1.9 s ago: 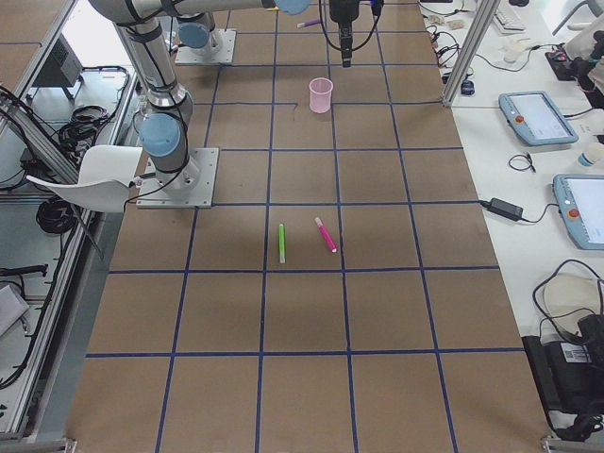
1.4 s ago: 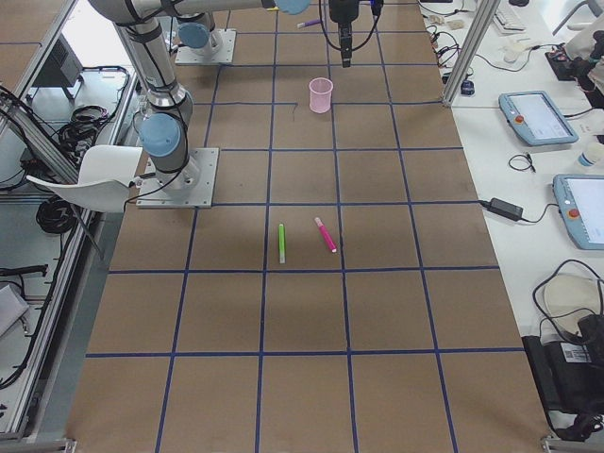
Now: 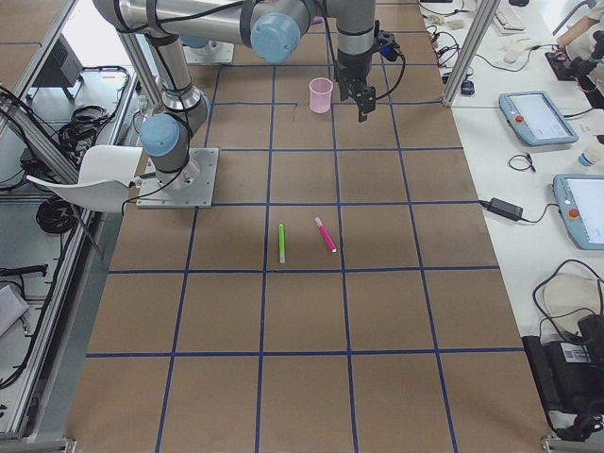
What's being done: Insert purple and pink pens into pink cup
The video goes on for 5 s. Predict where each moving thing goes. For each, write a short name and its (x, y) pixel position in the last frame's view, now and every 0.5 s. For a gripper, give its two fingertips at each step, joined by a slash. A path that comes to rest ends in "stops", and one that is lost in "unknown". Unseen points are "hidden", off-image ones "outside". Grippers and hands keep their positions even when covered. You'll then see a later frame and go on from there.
pink pen: (326, 235) (326, 235) (326, 235) (326, 235) (326, 235) (326, 235) (326, 235) (328, 235) (333, 234) (341, 214) (346, 169)
purple pen: (310, 23) (310, 23) (310, 23) (310, 23) (310, 23) (310, 23) (310, 23) (310, 22) (312, 20) (320, 12) (327, 5)
robot's left gripper: outside outside outside outside (319, 3)/(327, 12) (317, 9)/(325, 18) (315, 14)/(323, 22) (316, 17)/(321, 23) (318, 19)/(319, 21) (328, 9)/(329, 11) outside
robot's right gripper: (346, 101)/(363, 120) (330, 148)/(350, 170) (320, 198)/(347, 215) (317, 224)/(346, 227) (323, 243)/(350, 238) (325, 246)/(348, 238) (325, 246)/(344, 239) (332, 246)/(340, 244) (335, 247)/(339, 246) (343, 234)/(348, 234) (343, 177)/(349, 177)

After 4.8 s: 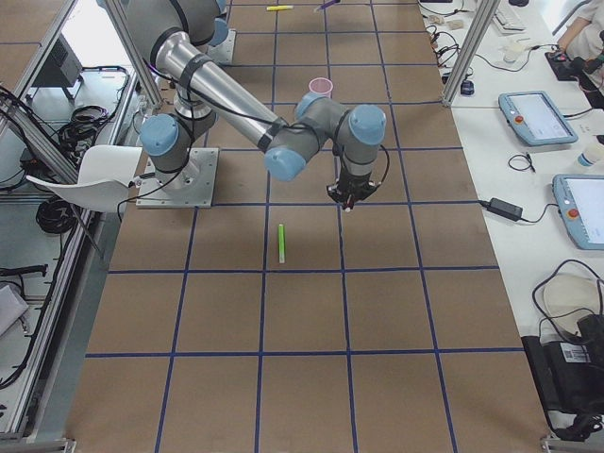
pink pen: (347, 195) (345, 137) (337, 104) (327, 85) (323, 85) (321, 92) stops
purple pen: (327, 5) hidden hidden hidden hidden hidden hidden hidden hidden (333, 54) (330, 60)
robot's left gripper: (335, 1)/(336, 3) outside outside outside outside outside outside outside/(357, 1) (359, 17)/(360, 19) (351, 35)/(352, 38) (341, 49)/(343, 51)
robot's right gripper: (345, 207)/(350, 206) (341, 146)/(347, 147) (333, 101)/(338, 101) (323, 84)/(328, 84) (317, 84)/(321, 84) (316, 87)/(321, 87) (317, 84)/(328, 85) (325, 71)/(345, 75) (336, 66)/(355, 74) (341, 57)/(355, 71) (337, 49)/(344, 68)

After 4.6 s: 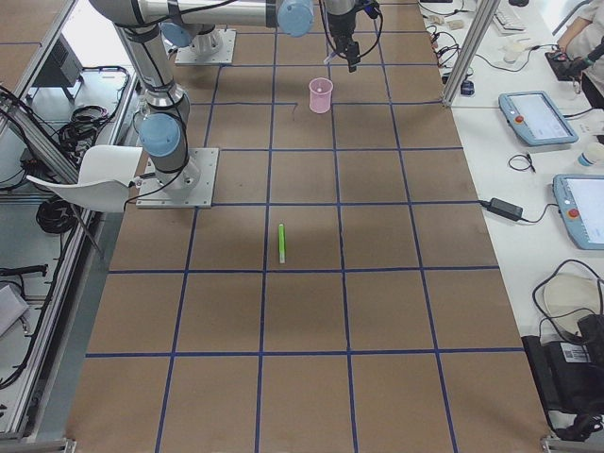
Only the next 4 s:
purple pen: (333, 54) (329, 63) (326, 71) (322, 80) (322, 84) (323, 87) stops
robot's left gripper: (348, 40)/(350, 41) (339, 52)/(341, 54) (335, 61)/(337, 63) (333, 68)/(335, 70) (330, 65)/(337, 73) (337, 48)/(346, 60) (341, 25)/(347, 35) outside/(333, 4) outside
robot's right gripper: (341, 53)/(353, 70) (335, 49)/(342, 67) stops

